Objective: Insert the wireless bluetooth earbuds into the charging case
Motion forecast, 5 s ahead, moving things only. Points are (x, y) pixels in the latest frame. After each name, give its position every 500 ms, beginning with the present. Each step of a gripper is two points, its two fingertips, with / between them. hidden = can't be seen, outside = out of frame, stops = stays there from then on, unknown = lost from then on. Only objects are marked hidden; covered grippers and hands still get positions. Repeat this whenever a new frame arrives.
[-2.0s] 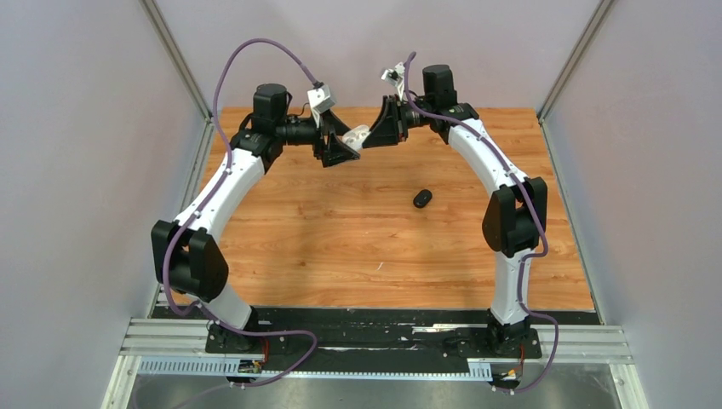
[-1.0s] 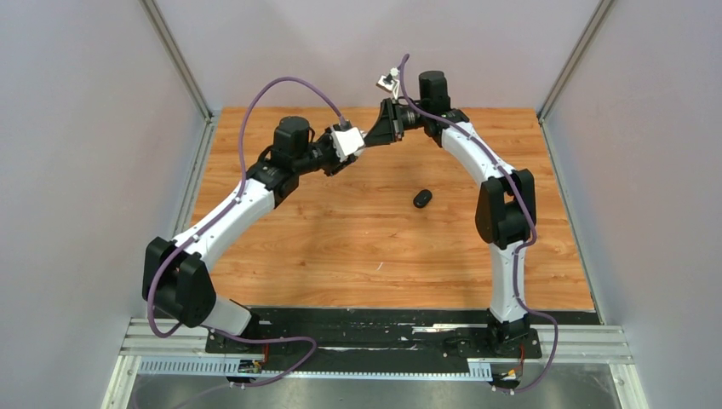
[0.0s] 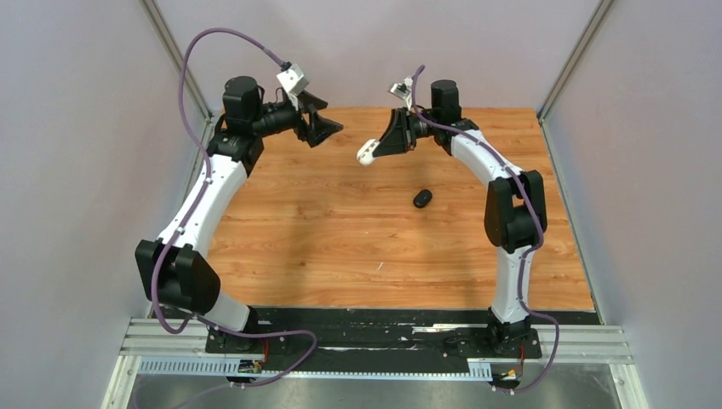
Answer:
robot's left gripper: (330, 106)/(344, 127) (350, 139)/(355, 154) (353, 136)/(359, 149) (349, 133)/(356, 145) (348, 128)/(355, 140) (352, 140)/(358, 154) (353, 142)/(358, 155) (355, 147)/(359, 155) (354, 143)/(359, 154) (347, 126)/(353, 147) (365, 135)/(376, 162)
robot's right gripper: (373, 153)/(372, 152) (372, 150)/(371, 146) (369, 152)/(367, 148) (369, 154)/(367, 149) (369, 155)/(366, 151) (369, 154)/(367, 150) (369, 154)/(367, 150) (368, 152)/(366, 147) (367, 150)/(364, 145) (366, 142)/(365, 138) (363, 136)/(363, 134)

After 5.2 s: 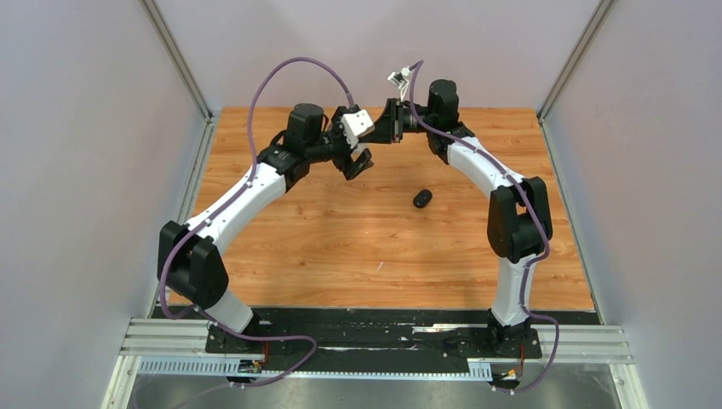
white charging case: (362, 140) hidden (364, 136) (377, 130) (374, 134) stops
robot's left gripper: (359, 136)/(374, 164) (355, 135)/(365, 150) (338, 118)/(357, 140) (358, 117)/(361, 138) (371, 123)/(375, 139) (362, 117)/(367, 130) (351, 111)/(358, 130) (364, 122)/(372, 141) (355, 117)/(364, 133) (346, 107)/(357, 124) (352, 126)/(356, 140)
robot's right gripper: (360, 137)/(360, 136) (360, 135)/(361, 135) (372, 134)/(372, 132) (381, 132)/(379, 127) (375, 137)/(373, 132) stops

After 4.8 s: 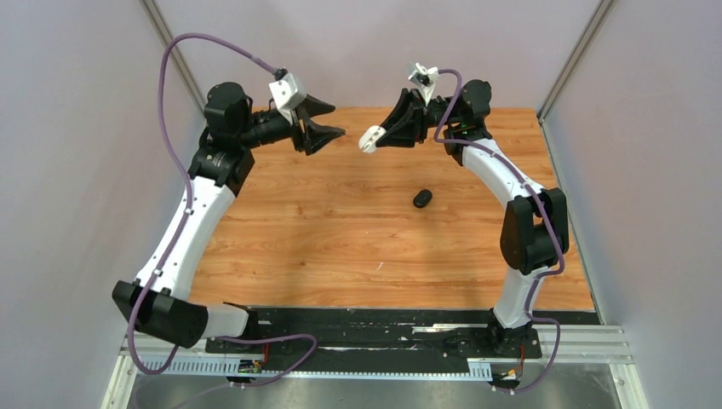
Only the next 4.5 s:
white charging case: (371, 139) (371, 128) (372, 128) (372, 132) (371, 134) (371, 135) (370, 140) (369, 137) (380, 170) (388, 194)
black oval case: (422, 199) (422, 199) (422, 199) (422, 199) (422, 199) (422, 199) (422, 199) (422, 199) (434, 201) (443, 203)
robot's left gripper: (336, 109)/(345, 130) (363, 138)/(366, 151) (363, 129)/(369, 150) (361, 130)/(366, 145) (358, 134)/(360, 139) (360, 139)/(360, 139) (346, 115)/(354, 138) (340, 118)/(355, 140) (314, 156)/(339, 163) (309, 162)/(334, 166)
robot's right gripper: (376, 142)/(374, 136) (373, 132)/(372, 126) (374, 136)/(373, 130) (373, 139)/(372, 132) (374, 140)/(372, 134) (373, 143)/(372, 136) (373, 143)/(372, 137) (371, 138)/(371, 133) (385, 185)/(389, 187) (391, 171)/(410, 176)

